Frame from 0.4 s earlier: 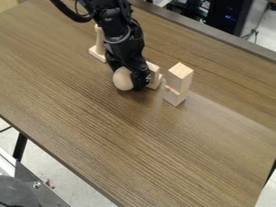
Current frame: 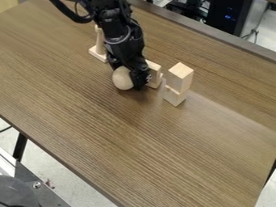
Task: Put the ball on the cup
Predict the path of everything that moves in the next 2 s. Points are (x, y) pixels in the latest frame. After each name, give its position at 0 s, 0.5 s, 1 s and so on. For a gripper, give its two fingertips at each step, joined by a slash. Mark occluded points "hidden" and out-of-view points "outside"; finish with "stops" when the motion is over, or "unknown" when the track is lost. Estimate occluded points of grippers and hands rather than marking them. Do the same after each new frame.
wooden ball: (123, 78) (120, 66) (119, 43) (124, 23) (127, 22)
black robot gripper: (116, 75)/(137, 88) (112, 62)/(135, 76) (111, 39)/(135, 55) (116, 20)/(140, 35) (118, 18)/(141, 33)

